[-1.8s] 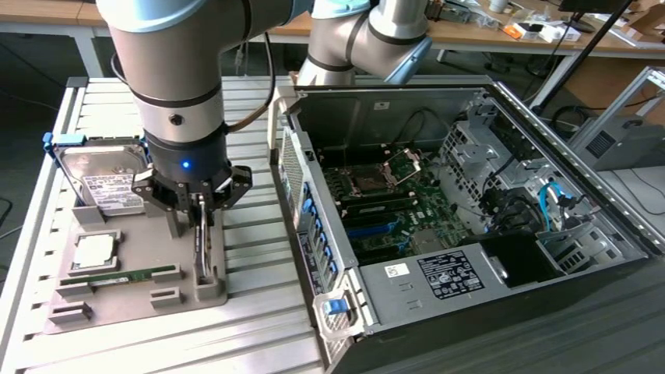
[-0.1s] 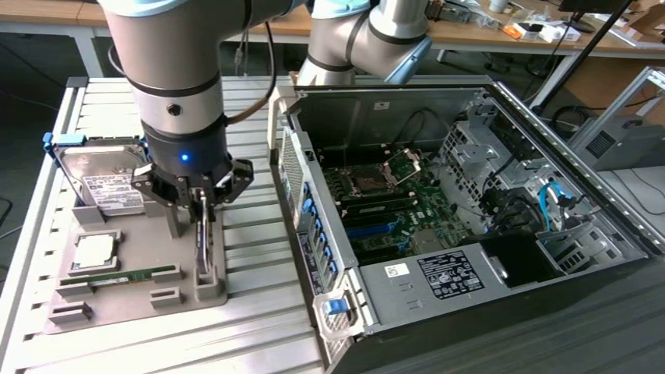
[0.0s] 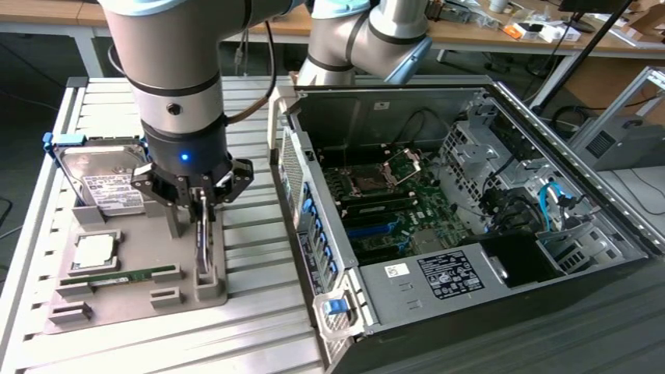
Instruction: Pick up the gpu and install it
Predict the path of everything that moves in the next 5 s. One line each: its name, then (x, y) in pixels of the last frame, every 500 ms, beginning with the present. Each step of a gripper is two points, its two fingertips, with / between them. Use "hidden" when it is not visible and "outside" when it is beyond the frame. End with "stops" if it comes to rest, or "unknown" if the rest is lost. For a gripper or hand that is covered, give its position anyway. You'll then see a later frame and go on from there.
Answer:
graphics card: (204, 234) (204, 232) (204, 231) (204, 230) (203, 228) (203, 227) (202, 225) (202, 223) stops
gripper: (209, 215)/(196, 216) (209, 213)/(196, 214) (209, 212)/(195, 213) (208, 210)/(195, 211) (208, 209)/(195, 209) (208, 207)/(194, 207) (208, 205)/(194, 206) (207, 203)/(194, 204) stops

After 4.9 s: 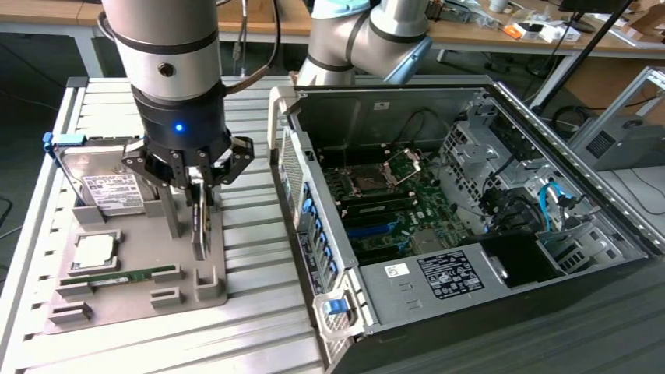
graphics card: (202, 218) (201, 217) (201, 215) (201, 213) (200, 211) (199, 210) (199, 209) stops
gripper: (207, 198)/(193, 199) (207, 196)/(192, 197) (206, 195)/(192, 195) (206, 193)/(192, 193) (206, 191)/(191, 192) (206, 190)/(191, 190) (206, 188)/(191, 189) stops

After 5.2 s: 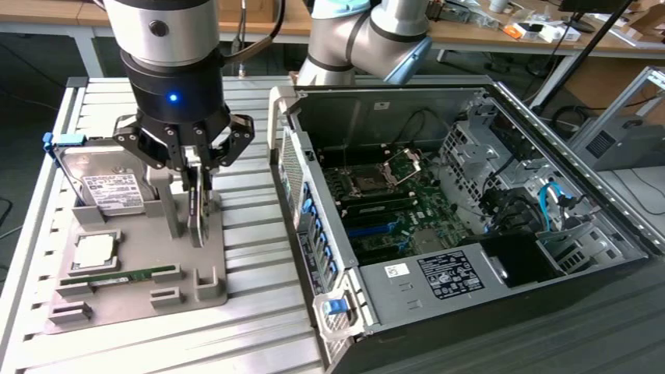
graphics card: (198, 204) (198, 201) (197, 200) (197, 198) (197, 197) (197, 196) (197, 195) (196, 193) stops
gripper: (205, 183)/(190, 183) (204, 181)/(189, 181) (204, 179)/(189, 180) (204, 178)/(189, 179) (204, 177)/(189, 177) (204, 175)/(188, 176) (203, 174)/(188, 174) stops

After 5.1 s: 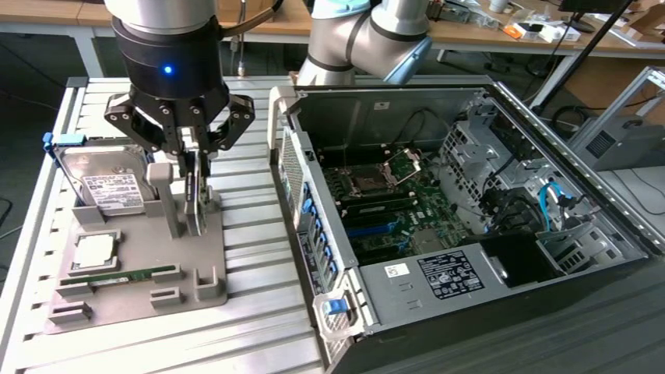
gripper: (203, 169)/(187, 169) (203, 167)/(187, 168) (202, 166)/(187, 167) (202, 165)/(186, 165) (202, 164)/(186, 164) (202, 163)/(186, 163) (202, 161)/(186, 162) (202, 160)/(186, 161) stops

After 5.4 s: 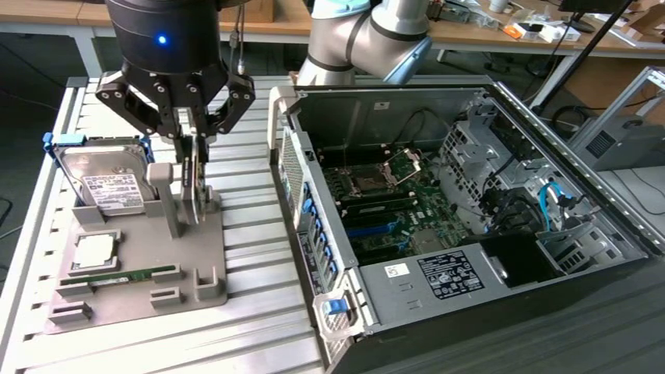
graphics card: (193, 176) (193, 174) (193, 172) (193, 170) (192, 168) (192, 166) (192, 165) (191, 163) stops
gripper: (201, 154)/(184, 154) (201, 153)/(184, 153) (200, 151)/(184, 151) (200, 149)/(184, 149) (200, 147)/(183, 148) (200, 146)/(183, 146) (199, 144)/(183, 144) (199, 142)/(182, 142) stops

